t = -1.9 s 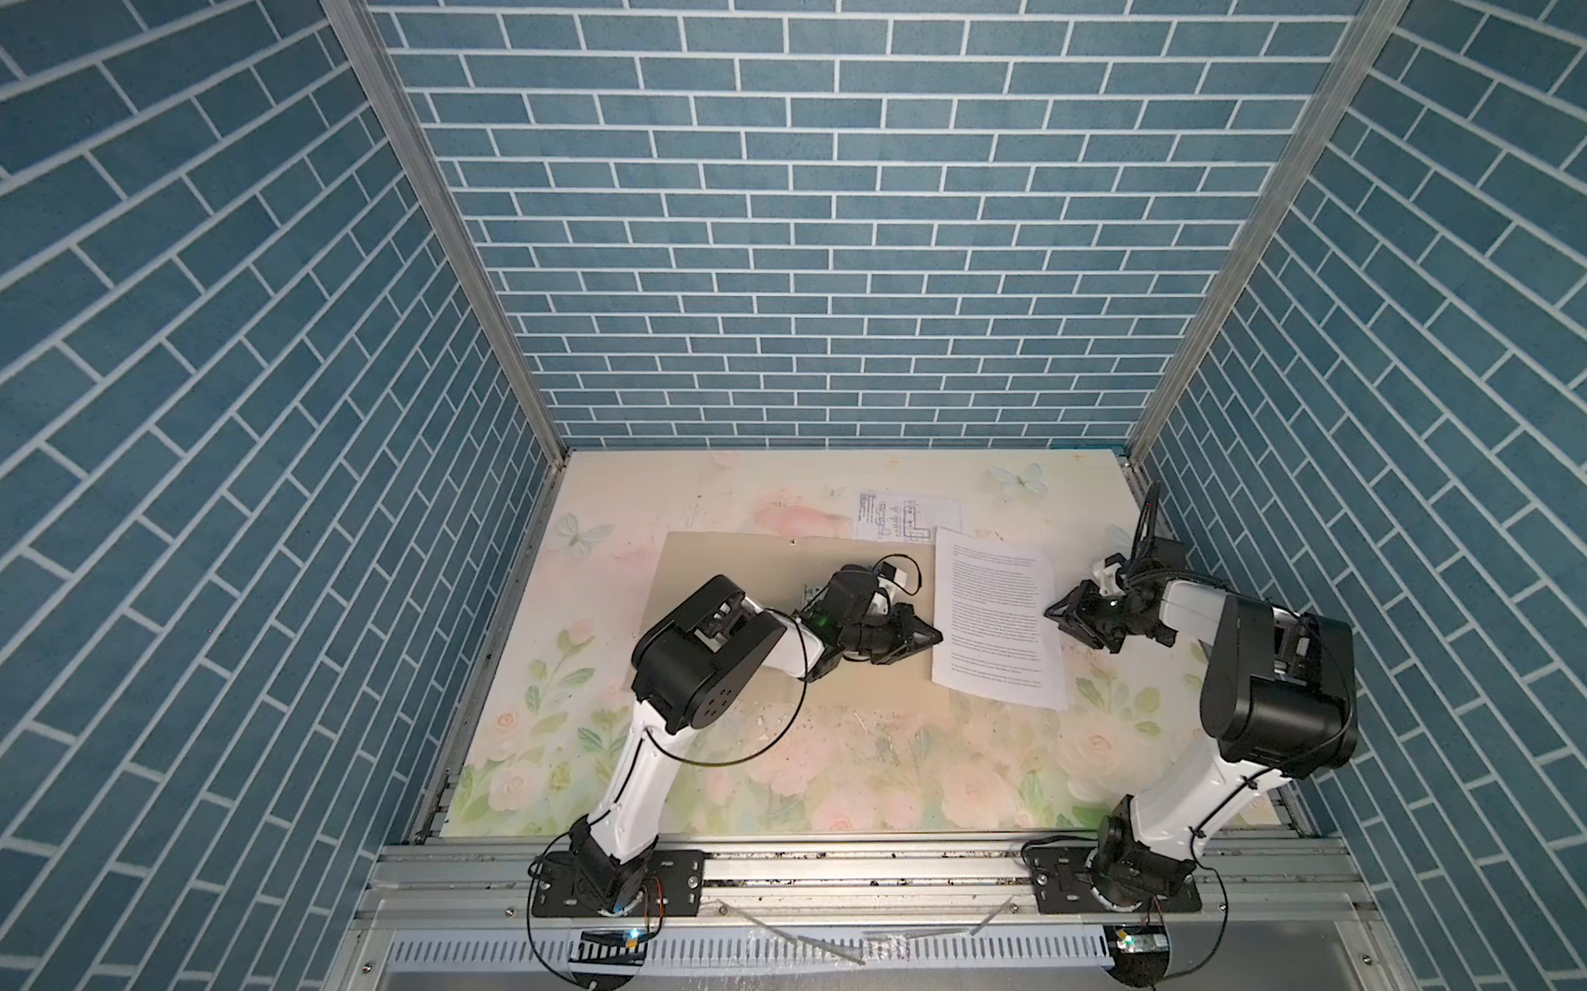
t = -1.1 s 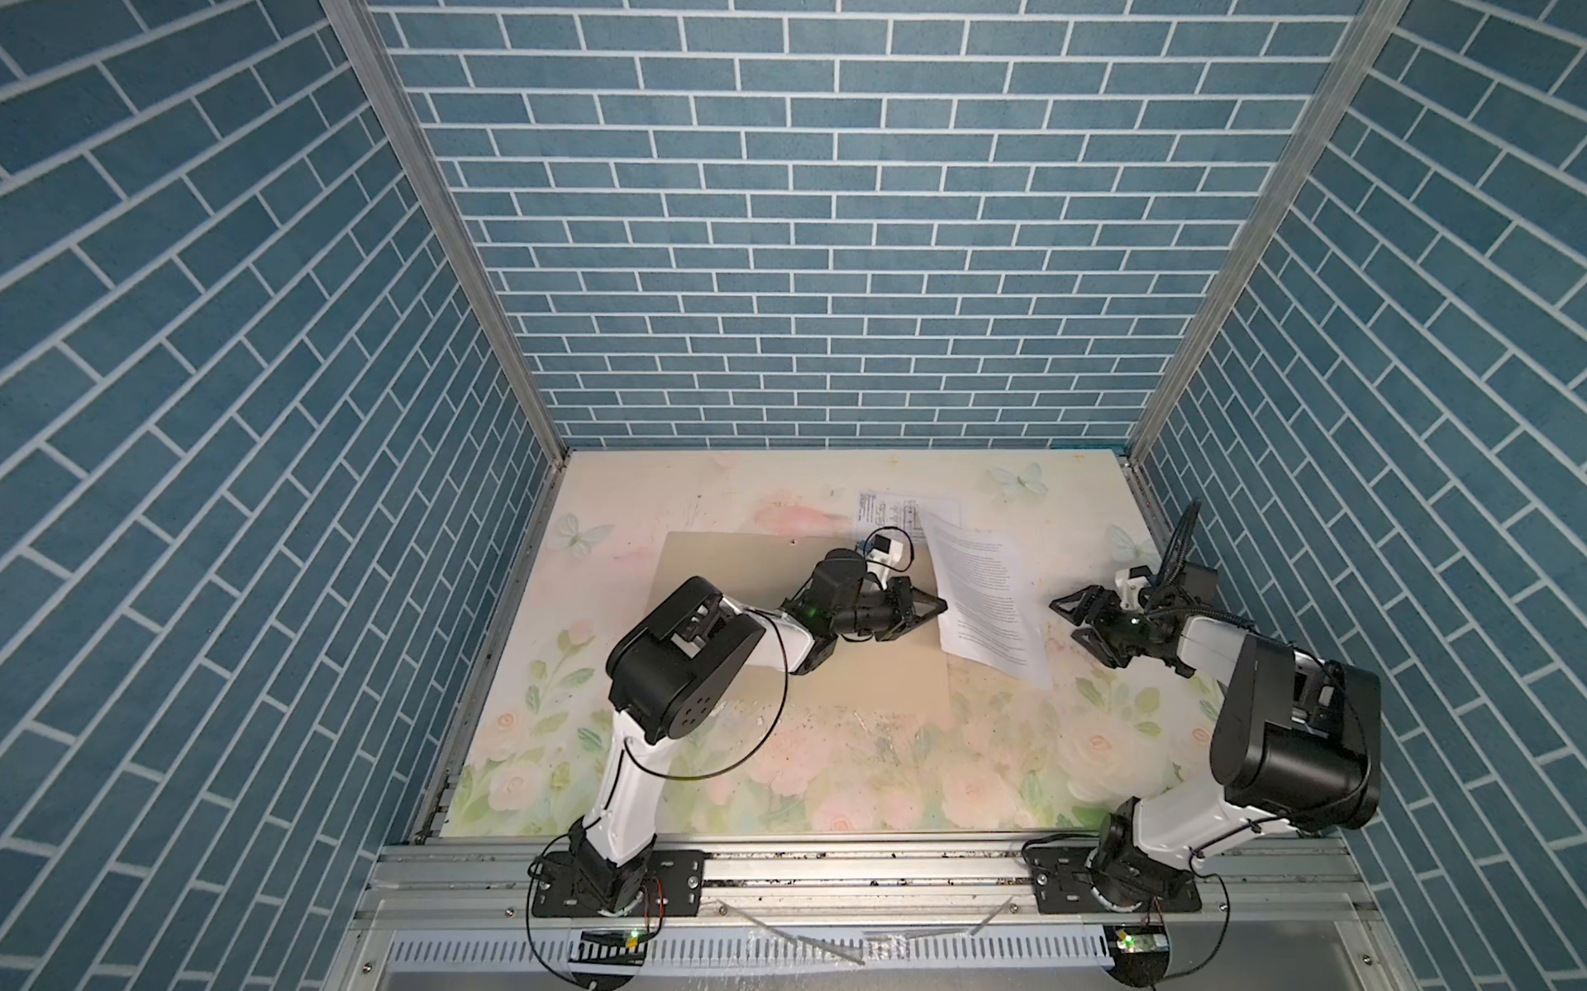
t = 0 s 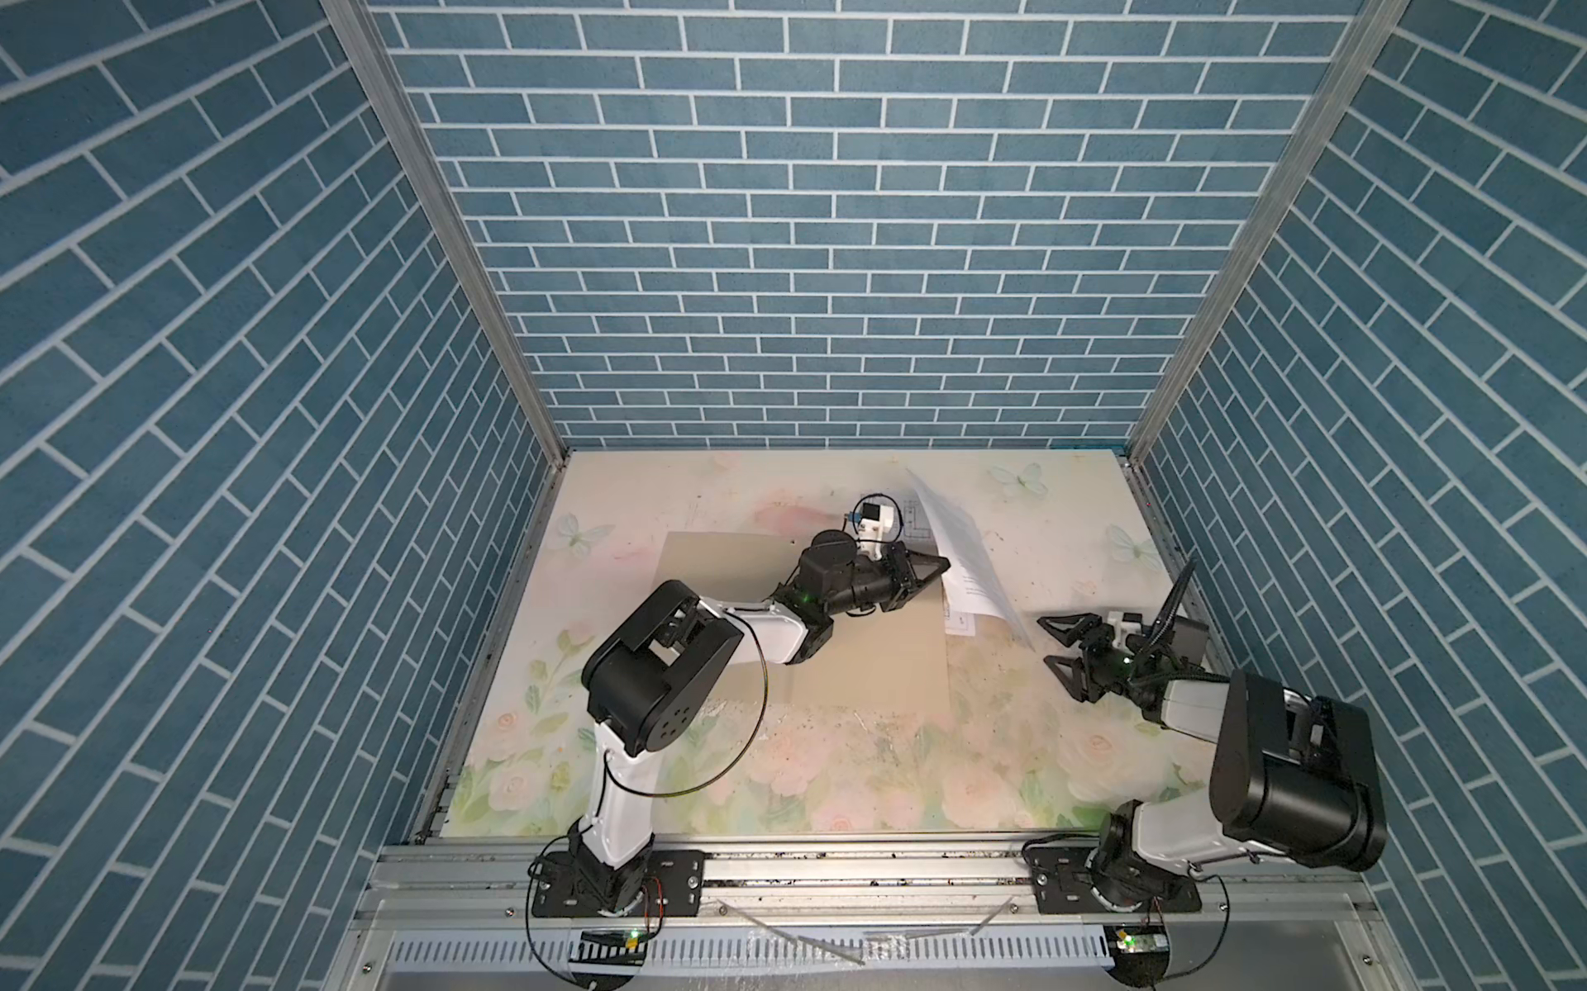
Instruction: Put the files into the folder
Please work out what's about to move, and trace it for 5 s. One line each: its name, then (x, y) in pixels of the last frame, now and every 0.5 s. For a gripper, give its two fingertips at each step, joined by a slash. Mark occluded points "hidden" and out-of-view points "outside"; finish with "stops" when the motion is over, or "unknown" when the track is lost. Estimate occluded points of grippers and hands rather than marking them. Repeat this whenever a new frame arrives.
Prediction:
white printed text sheet: (969, 560) (975, 553) (977, 557) (985, 561) (996, 565) (998, 566) (994, 560) (1008, 595) (978, 595) (959, 600) (948, 610)
robot's left gripper: (947, 563)/(947, 562) (957, 545)/(957, 544) (962, 547)/(962, 546) (964, 551)/(964, 550) (973, 545)/(973, 545) (979, 553)/(979, 552) (969, 543)/(969, 543) (979, 564)/(979, 564) (913, 596)/(914, 596) (887, 621)/(887, 620) (873, 613)/(873, 612)
robot's right gripper: (1040, 621)/(1045, 656) (1030, 600)/(1023, 641) (1024, 588)/(1011, 620) (1023, 581)/(1008, 614) (1028, 561)/(1007, 600) (1032, 549)/(1009, 586) (1011, 563)/(992, 604) (1006, 540)/(985, 582) (1017, 541)/(995, 582) (1011, 551)/(991, 590) (1001, 564)/(987, 597)

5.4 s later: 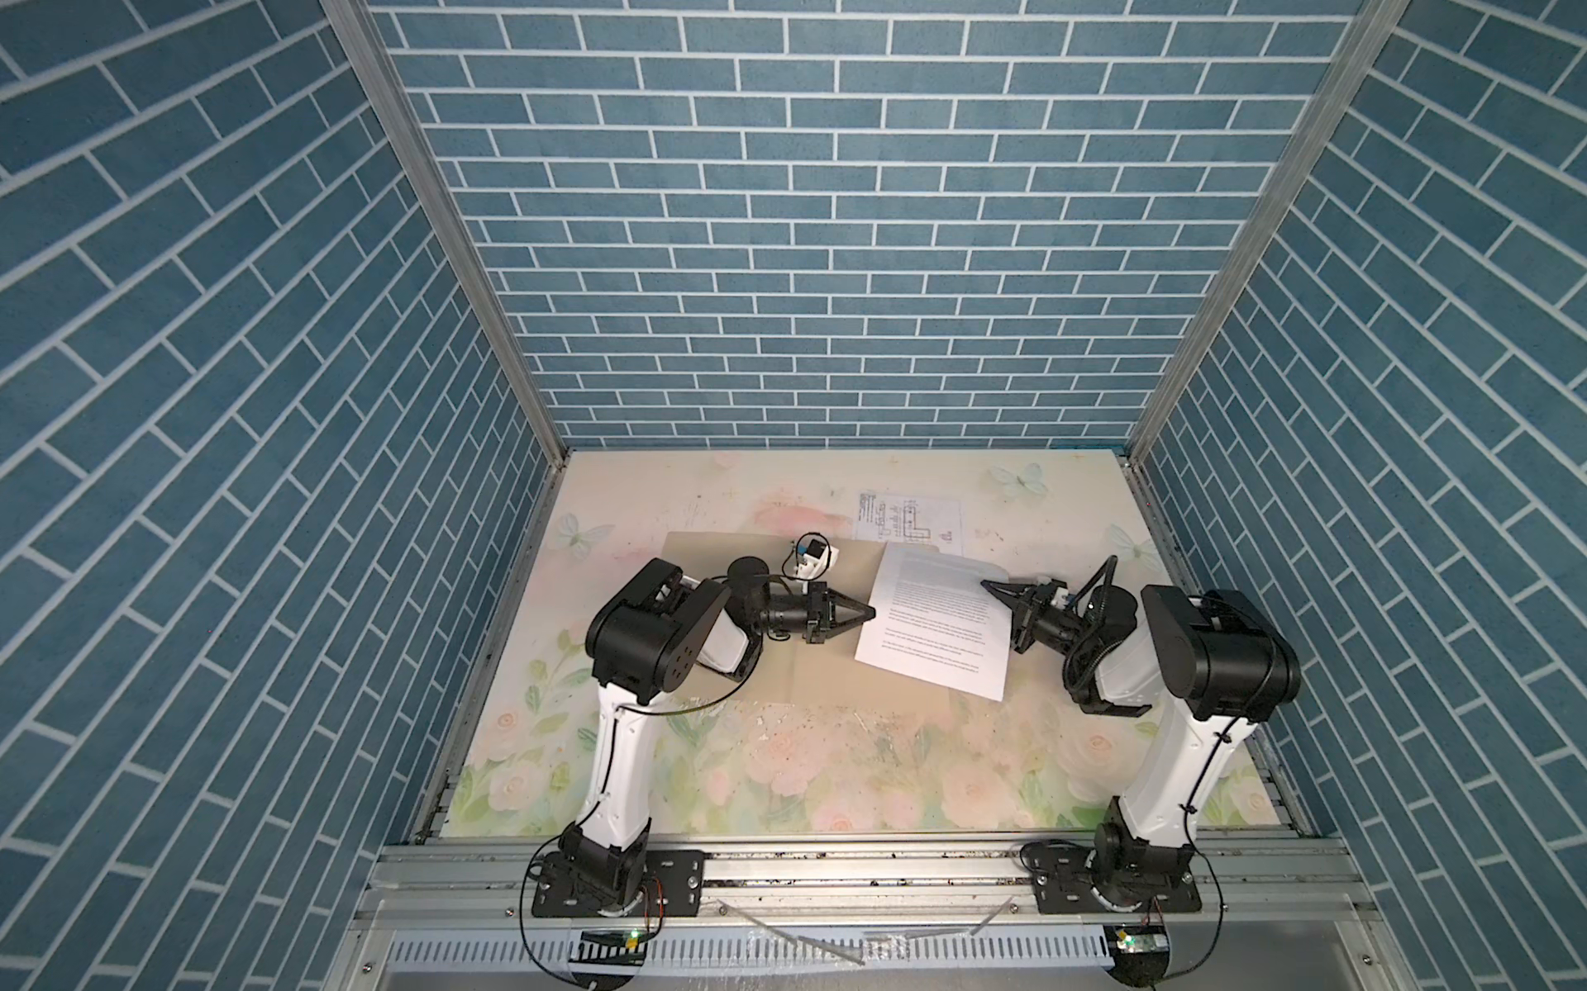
white printed text sheet: (940, 617) (941, 616) (945, 597) (900, 543) (807, 508) (794, 536) (832, 541) (828, 499) (809, 477) (806, 479) (823, 485)
tan folder with metal clip: (796, 617) (796, 617) (796, 617) (796, 617) (800, 617) (839, 611) (879, 605) stops
robot's left gripper: (873, 614)/(873, 613) (867, 613)/(868, 611) (860, 590)/(869, 570) (717, 583)/(765, 563) (615, 646)/(669, 616) (678, 629)/(711, 608) (728, 640)/(759, 622) (713, 646)/(744, 621) (720, 635)/(742, 610) stops
robot's right gripper: (984, 583)/(980, 593) (980, 596)/(980, 596) (979, 578)/(979, 578) (914, 516)/(914, 516) (758, 464)/(758, 464) (823, 503)/(823, 503) (844, 512)/(844, 512) (825, 460)/(825, 460) (798, 471)/(799, 471) (809, 479)/(809, 479) (826, 477)/(826, 477)

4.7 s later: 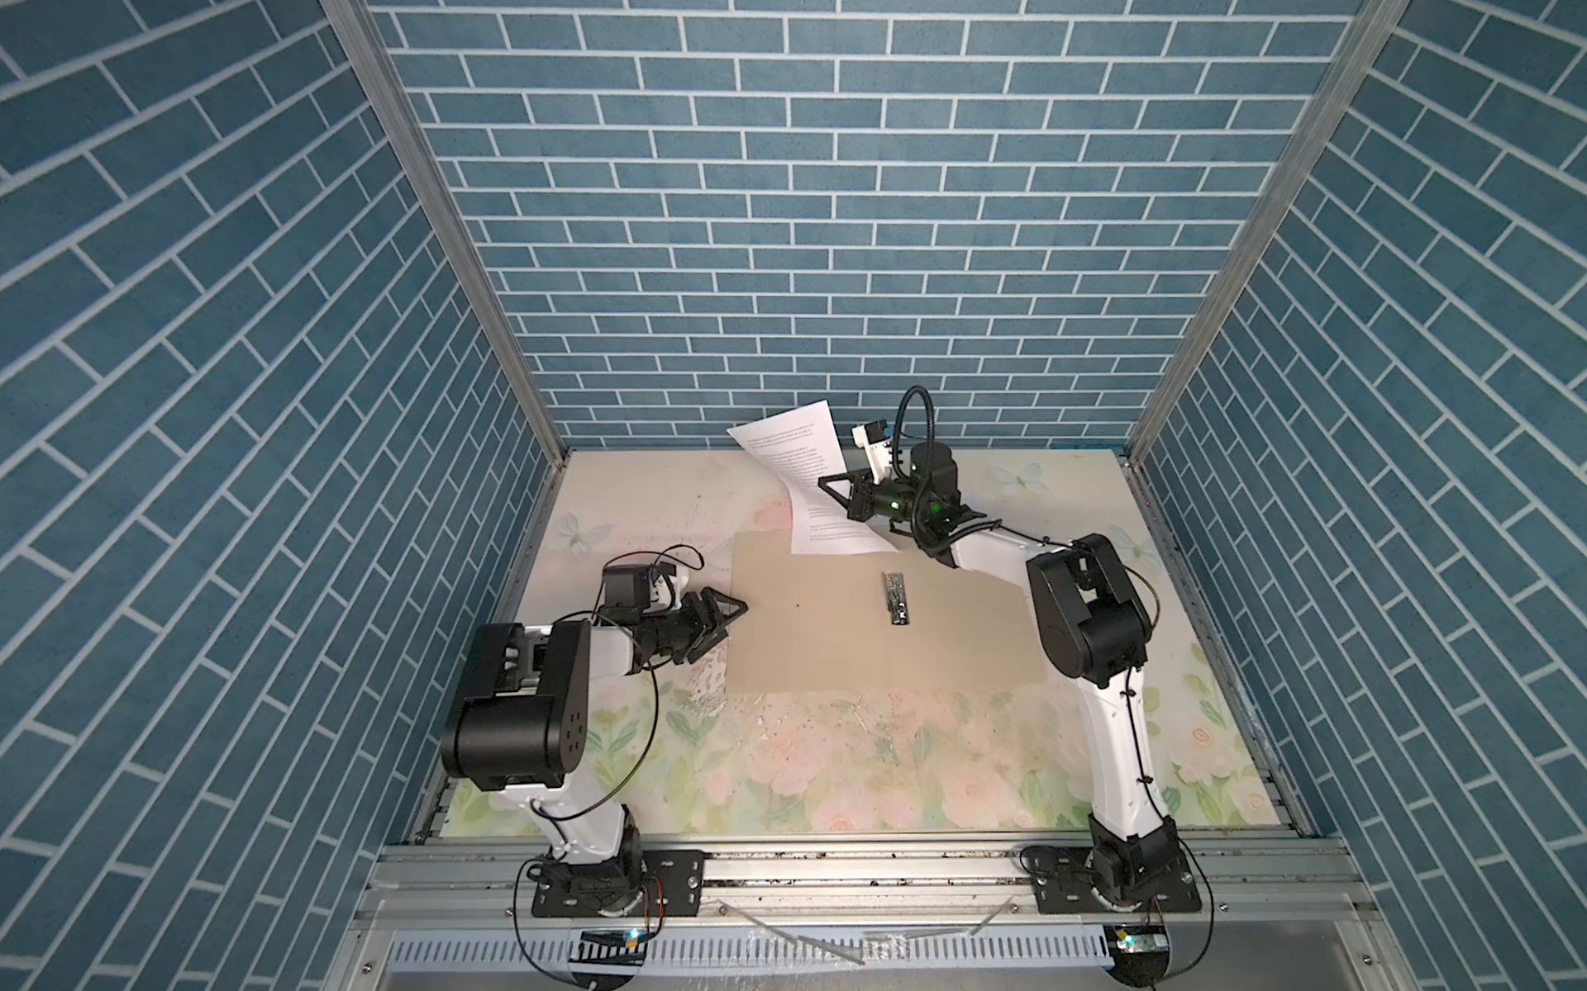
white printed text sheet: (813, 481) (826, 489) (812, 499) (805, 505) (797, 512) (786, 518) (786, 513) (799, 535) (801, 549) (798, 563) (795, 572)
robot's right gripper: (818, 481)/(818, 481) (824, 468)/(824, 468) (805, 474)/(805, 474) (811, 482)/(811, 482) (803, 493)/(803, 493) (795, 498)/(795, 498) (801, 494)/(801, 494) (808, 515)/(808, 515) (811, 531)/(811, 531) stops

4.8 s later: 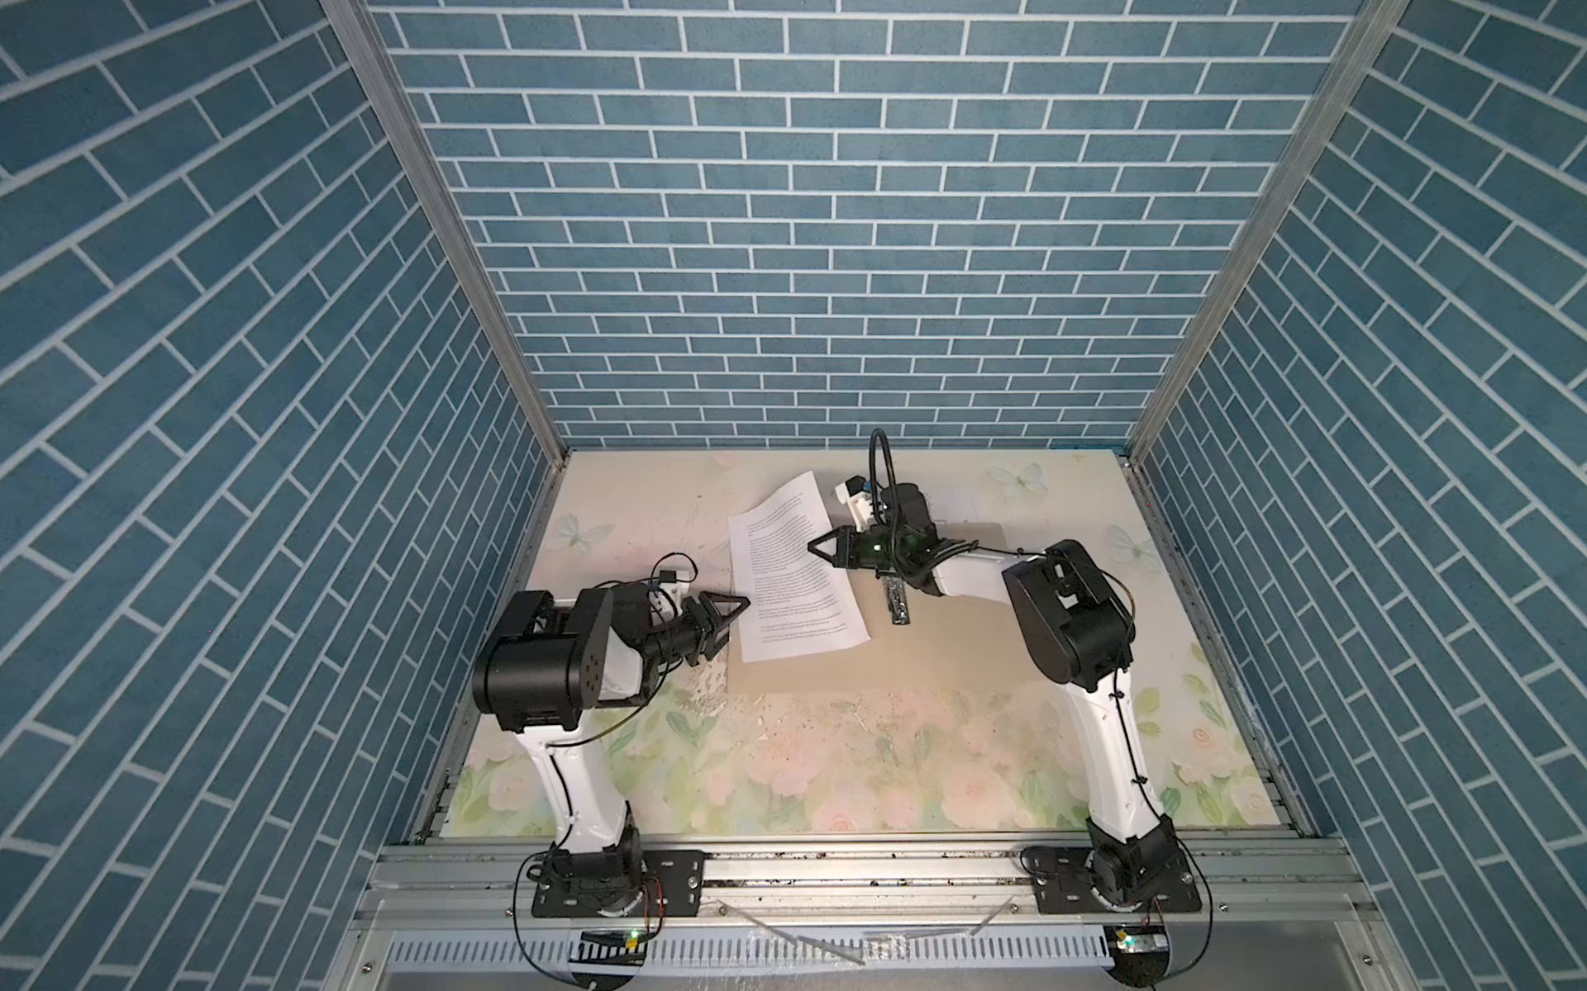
white printed text sheet: (793, 572) (797, 572) (800, 579) (802, 588) (803, 593) (804, 596) stops
robot's right gripper: (810, 544)/(810, 544) (815, 545)/(815, 545) (817, 548)/(817, 548) (823, 561)/(823, 561) (829, 566)/(829, 566) (828, 567)/(828, 568) (834, 577)/(838, 579) (841, 585)/(847, 587) stops

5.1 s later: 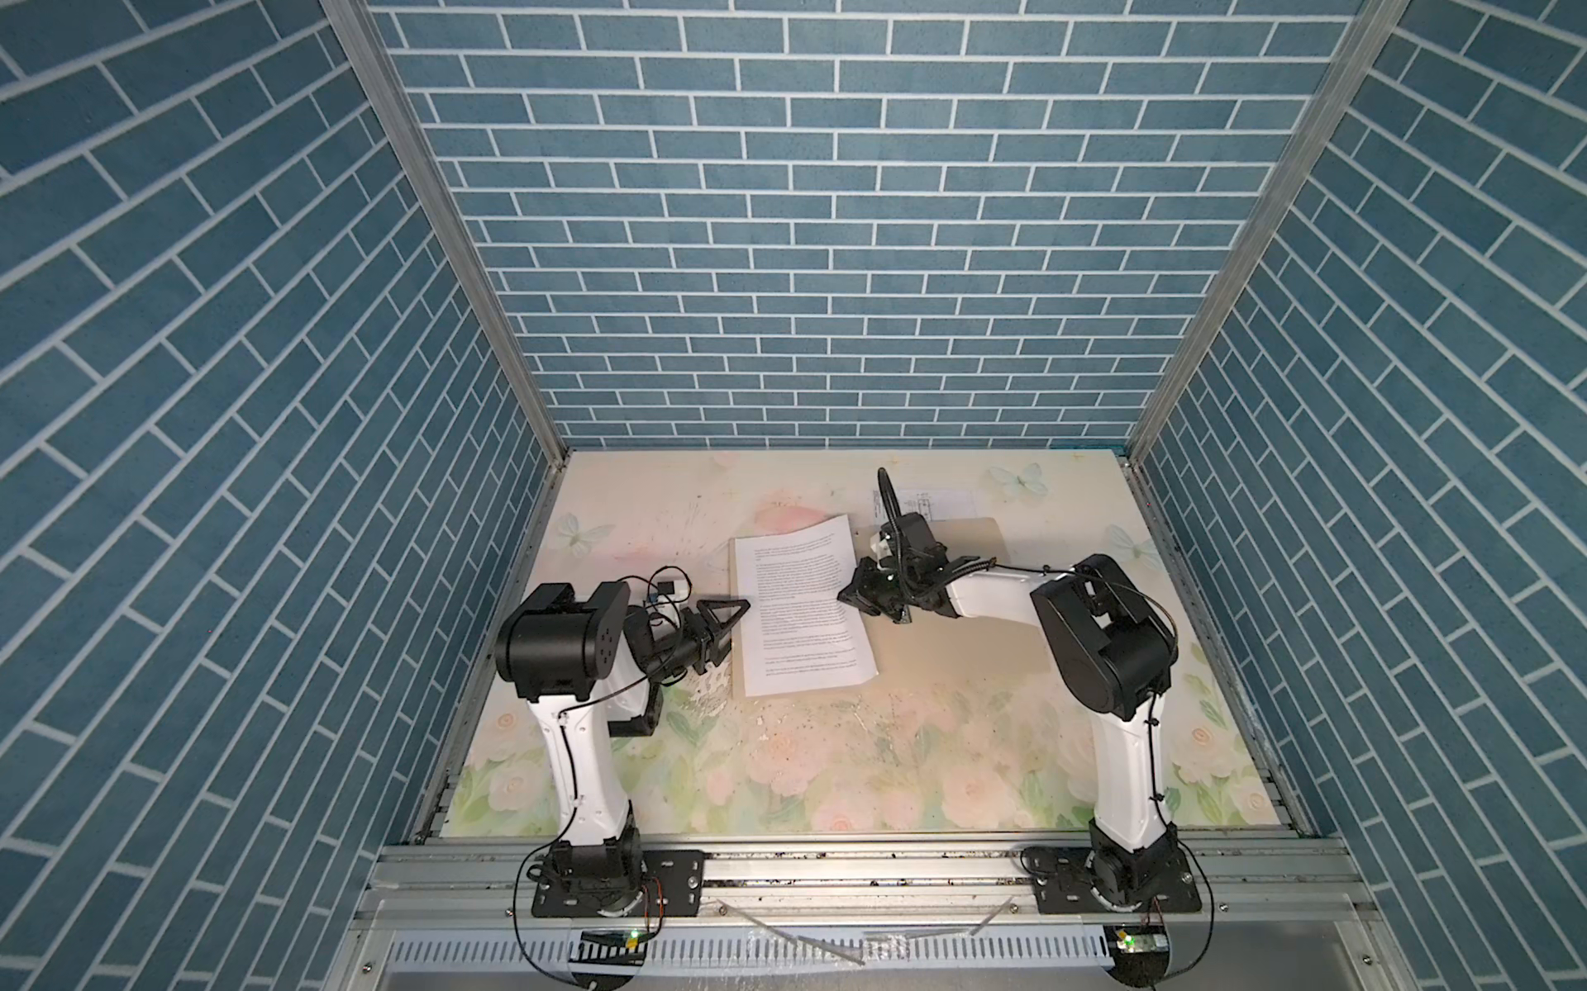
robot's left gripper: (745, 626)/(748, 606) (745, 626)/(749, 606) (745, 626)/(749, 606) (745, 626)/(748, 605) (732, 633)/(746, 606) (717, 635)/(760, 609) (794, 598)/(822, 593) (864, 594)/(878, 592) (874, 587)/(884, 585) stops
robot's right gripper: (839, 596)/(839, 597) (839, 600)/(839, 600) (836, 602)/(836, 602) (834, 595)/(841, 601) (835, 586)/(850, 596) (847, 582)/(866, 593) (876, 590)/(897, 599) (912, 601)/(917, 605) (907, 605)/(912, 608) stops

